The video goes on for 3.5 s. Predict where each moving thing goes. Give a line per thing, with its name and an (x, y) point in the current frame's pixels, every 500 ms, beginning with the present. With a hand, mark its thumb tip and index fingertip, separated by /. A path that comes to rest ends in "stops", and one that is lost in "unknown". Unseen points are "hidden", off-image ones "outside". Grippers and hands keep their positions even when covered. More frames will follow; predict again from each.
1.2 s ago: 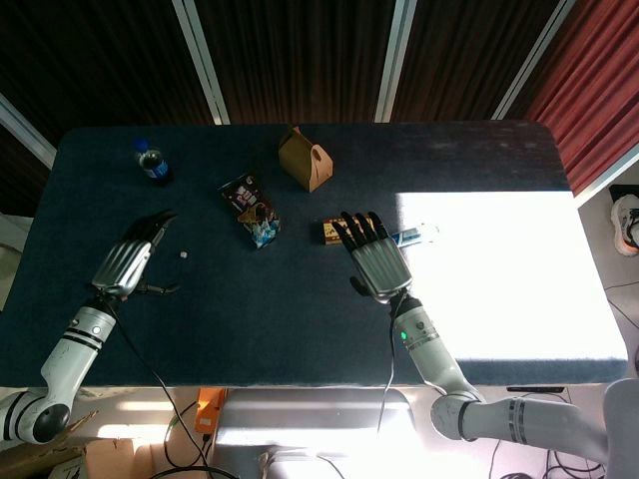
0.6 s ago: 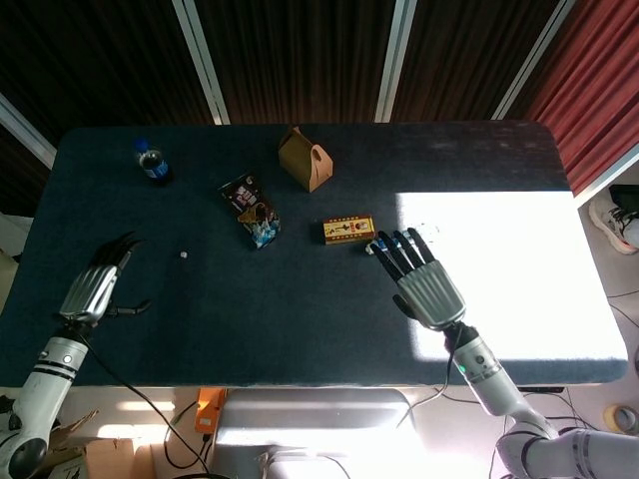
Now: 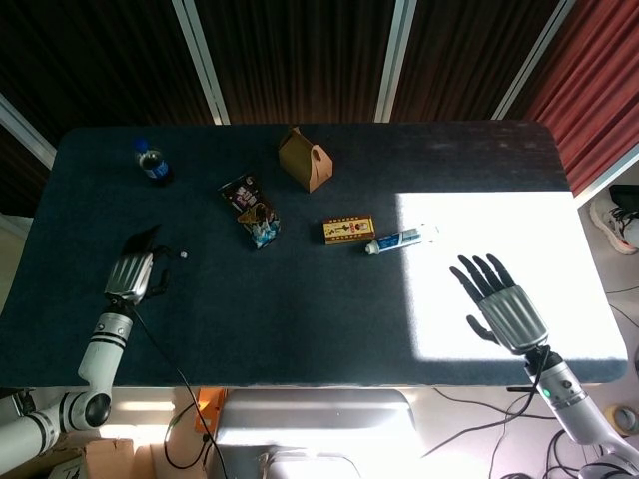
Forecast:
left robot hand: (166, 271)/(177, 253) (173, 267)/(181, 252) (176, 269)/(181, 251) (175, 272)/(181, 252) (174, 274)/(182, 252) (179, 284)/(186, 257) (138, 339)/(146, 286) (78, 420)/(63, 354)
right robot hand: (468, 316)/(450, 268) (464, 316)/(446, 268) (463, 318)/(445, 270) (465, 318)/(447, 270) (467, 318)/(449, 270) (471, 318)/(453, 270) (494, 337)/(483, 285) (539, 381)/(543, 325)

